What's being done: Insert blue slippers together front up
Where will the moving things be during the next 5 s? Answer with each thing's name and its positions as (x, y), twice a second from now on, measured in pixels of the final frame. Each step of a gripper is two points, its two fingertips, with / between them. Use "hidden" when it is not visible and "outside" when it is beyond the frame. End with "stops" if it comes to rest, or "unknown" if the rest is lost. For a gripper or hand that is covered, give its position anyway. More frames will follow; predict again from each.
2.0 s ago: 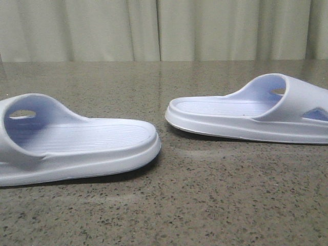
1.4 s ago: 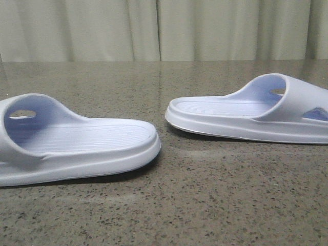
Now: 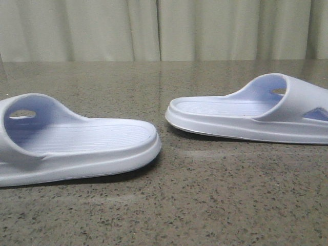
pale blue slipper: (67, 143) (67, 143) (67, 143) (67, 143) (67, 143) (67, 143) (67, 143) (67, 143) (67, 143) (69, 143) (67, 132)

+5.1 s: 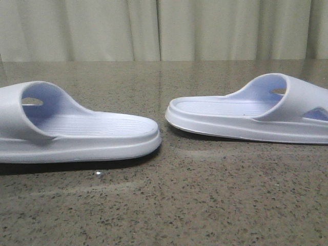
pale blue slipper: (67, 129) (64, 69) (65, 54) (67, 57) stops
pale blue slipper: (259, 113) (259, 113) (259, 113) (259, 113) (259, 113) (259, 113) (259, 113) (258, 113) (256, 109) (256, 85) (245, 14)

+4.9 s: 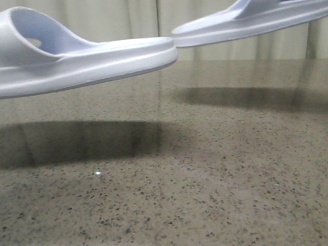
pale blue slipper: (69, 57) (69, 58) (73, 59) (81, 53) (87, 51) (83, 59) (73, 81) (70, 74) (76, 60) (87, 41) (93, 52)
pale blue slipper: (254, 16) (213, 2) (105, 1) (146, 5) (160, 10) (163, 17) (156, 30) (146, 27) (143, 18) (136, 8) (152, 16)
right gripper: outside outside outside outside outside outside (230, 0)/(246, 10) (212, 1)/(228, 9) outside outside outside

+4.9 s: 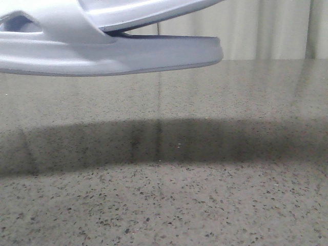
pale blue slipper: (92, 45) (98, 79) (105, 104) (112, 101) (111, 104) (112, 112) (112, 115) stops
pale blue slipper: (146, 9) (178, 44) (206, 73) (206, 74) (208, 84) (202, 87) (198, 85) stops
left gripper: outside outside (13, 78)/(12, 100) (31, 80)/(30, 101) (38, 81)/(34, 104) (39, 77)/(30, 116) (28, 82)/(10, 124) outside outside outside outside

